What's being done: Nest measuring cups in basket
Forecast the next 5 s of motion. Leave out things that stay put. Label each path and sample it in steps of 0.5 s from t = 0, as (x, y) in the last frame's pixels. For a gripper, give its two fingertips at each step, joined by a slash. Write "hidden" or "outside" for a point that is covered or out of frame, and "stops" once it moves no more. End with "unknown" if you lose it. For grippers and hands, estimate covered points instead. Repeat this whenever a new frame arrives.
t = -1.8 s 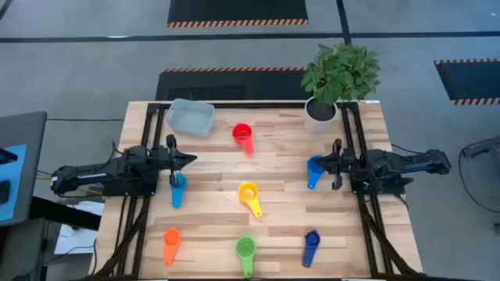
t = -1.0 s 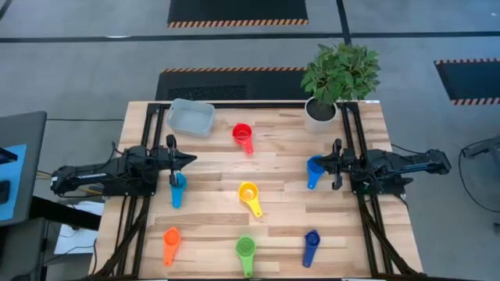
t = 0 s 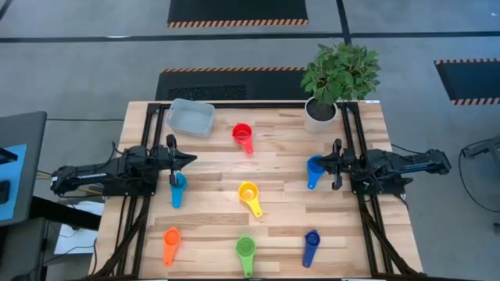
blue measuring cup: (315, 170) (315, 170) (315, 170) (315, 170) (315, 170) (315, 170) (315, 170) (315, 170) (304, 171) (289, 172) (270, 170)
robot's left gripper: (197, 158)/(197, 158) (197, 155)/(197, 155) (200, 163)/(200, 165) (210, 170)/(210, 172) (227, 166)/(231, 172) (230, 155)/(235, 161) (243, 166)/(247, 171) (243, 164)/(247, 169) (243, 165)/(247, 170) (249, 160)/(254, 166) (260, 151)/(265, 161)
robot's right gripper: (312, 159)/(313, 158) (315, 156)/(315, 154) (319, 150)/(319, 149) (315, 148)/(315, 147) (308, 162)/(308, 161) (310, 157)/(311, 155) (309, 162)/(313, 157) (321, 160)/(326, 156) (320, 164)/(324, 161) (293, 159)/(293, 159) (274, 159)/(274, 158)

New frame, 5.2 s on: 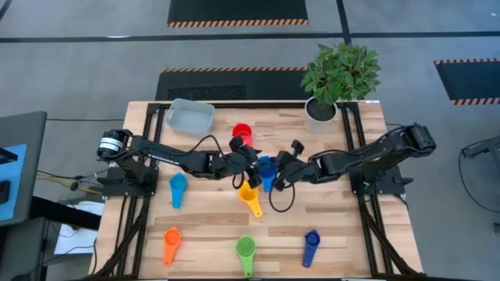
blue measuring cup: (266, 172) (263, 169) (258, 157) (248, 137) (244, 135) stops
robot's left gripper: (261, 152)/(266, 161) (258, 152)/(261, 157) (256, 144)/(256, 144) (238, 121)/(238, 121) (236, 126)/(237, 127) (233, 126)/(238, 129) (239, 182)/(242, 188) (237, 218)/(240, 224) (238, 197)/(242, 203) (239, 181)/(243, 186) (240, 182)/(244, 186)
robot's right gripper: (270, 160)/(271, 159) (268, 159)/(268, 159) (265, 159)/(267, 156) (271, 153)/(276, 146) (271, 157)/(276, 150) (274, 158)/(280, 150) (276, 170)/(280, 164) (277, 180)/(281, 174) (280, 175)/(284, 168) (288, 164)/(293, 158) (289, 166)/(294, 161)

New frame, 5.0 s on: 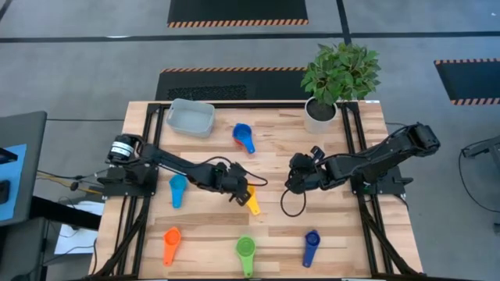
yellow measuring cup: (248, 196) (245, 174) (245, 144) (248, 135) stops
robot's left gripper: (240, 182)/(244, 186) (240, 160)/(240, 161) (238, 131)/(238, 131) (238, 125)/(239, 125) (236, 125)/(238, 126) (237, 128)/(241, 130) (236, 122)/(237, 124) (252, 151)/(253, 152) (243, 155)/(243, 155) stops
robot's right gripper: (289, 166)/(294, 161) (297, 165)/(301, 160) (299, 158)/(304, 154) (298, 150)/(303, 146) (298, 140)/(303, 137) (293, 136)/(298, 133) (285, 151)/(289, 147) (282, 165)/(286, 161) (266, 152)/(267, 150) (263, 145)/(263, 144) (261, 139)/(261, 139)

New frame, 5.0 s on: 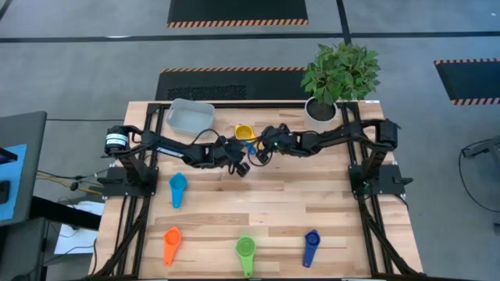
robot's left gripper: (245, 153)/(245, 153) (245, 150)/(245, 150) (244, 154)/(244, 154) (234, 171)/(234, 171) (232, 186)/(232, 186) (245, 187)/(246, 189) (249, 193)/(252, 196) (255, 210)/(257, 214) (241, 232)/(243, 237) (241, 237)/(243, 242) (239, 234)/(240, 235)
robot's right gripper: (261, 139)/(261, 139) (257, 148)/(257, 148) (261, 150)/(261, 150) (264, 170)/(264, 169) (278, 177)/(278, 176) (290, 200)/(290, 198) (296, 204)/(295, 201) (296, 205)/(296, 202) (297, 205)/(297, 202) (297, 208)/(296, 197) (297, 207)/(297, 197)

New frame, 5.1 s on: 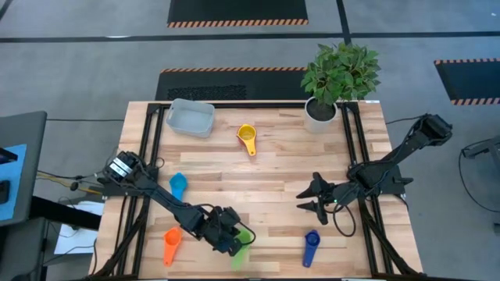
green measuring cup: (241, 247) (248, 210) (252, 157) (248, 135) stops
robot's left gripper: (240, 231)/(240, 232) (243, 198)/(243, 198) (247, 141)/(247, 141) (240, 124)/(240, 124) (238, 125)/(240, 126) (238, 126)/(243, 128) (224, 163)/(227, 166) (183, 176)/(186, 180) (174, 174)/(179, 177) (171, 170)/(177, 176) (175, 175)/(178, 179)
robot's right gripper: (297, 207)/(297, 198) (297, 204)/(297, 199) (296, 197)/(296, 194) (297, 195)/(297, 192) (296, 193)/(297, 190) (296, 190)/(297, 187) (295, 190)/(296, 188) (291, 197)/(292, 194) stops

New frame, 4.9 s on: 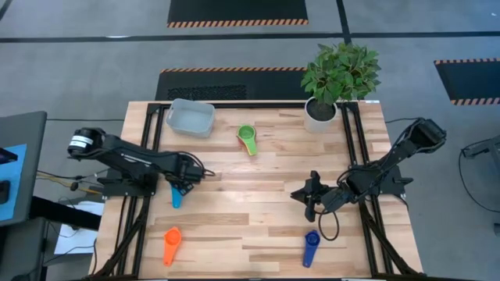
turquoise measuring cup: (177, 189) (203, 180) (225, 158) (244, 134) (249, 131) (252, 137) stops
robot's left gripper: (173, 174)/(177, 179) (193, 173)/(193, 173) (225, 131)/(225, 131) (236, 121)/(237, 121) (240, 123)/(241, 124) (240, 129)/(243, 130) (238, 131)/(242, 134) (230, 149)/(233, 152) (213, 162)/(216, 165) (199, 201)/(202, 205) (180, 238)/(182, 242)
robot's right gripper: (291, 198)/(291, 195) (291, 198)/(291, 195) (290, 195)/(291, 192) (291, 195)/(291, 192) (291, 195)/(291, 192) (290, 193)/(291, 190) (281, 171)/(282, 168) (266, 146)/(267, 145) (258, 155)/(258, 154) (260, 166)/(261, 165) (261, 192)/(261, 191)

